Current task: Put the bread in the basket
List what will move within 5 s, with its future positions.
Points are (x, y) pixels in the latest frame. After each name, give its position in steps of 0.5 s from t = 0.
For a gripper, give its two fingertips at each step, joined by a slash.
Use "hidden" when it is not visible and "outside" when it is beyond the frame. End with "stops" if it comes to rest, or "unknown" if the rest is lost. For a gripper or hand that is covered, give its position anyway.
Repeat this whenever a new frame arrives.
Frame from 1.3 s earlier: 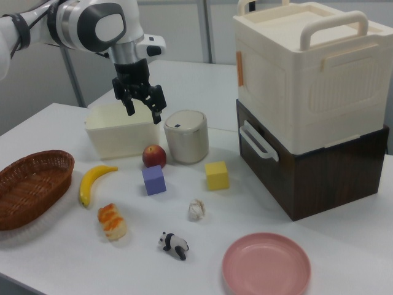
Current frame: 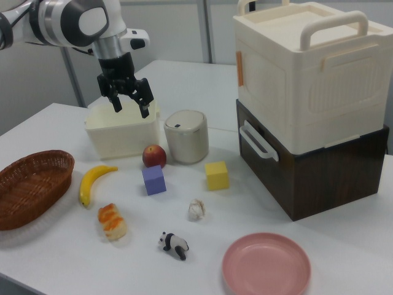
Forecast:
gripper: (145, 116)/(120, 112) (145, 120)/(120, 115) (147, 123)/(122, 117) (140, 127)/(112, 123) (135, 137)/(101, 136) (130, 149)/(95, 151) (123, 182)/(90, 191) (122, 206)/(89, 218) (128, 206)/(98, 219) (130, 204)/(101, 217) (129, 209)/(99, 222)

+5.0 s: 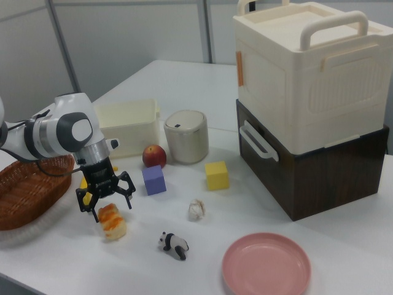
toasted bread roll: (112, 222) (112, 222) (112, 218) (100, 208) (72, 190) (45, 172) (35, 170) (34, 178) (34, 186) (31, 185) (29, 185)
gripper: (129, 209)/(99, 222) (123, 216)/(94, 227) (114, 223)/(107, 227) (118, 192)/(114, 194) (100, 162)/(97, 163) (57, 163)/(54, 163) (25, 175)/(20, 175) (37, 171)/(12, 173) (41, 169)/(15, 171) (95, 144)/(73, 142) (128, 122)/(107, 117)

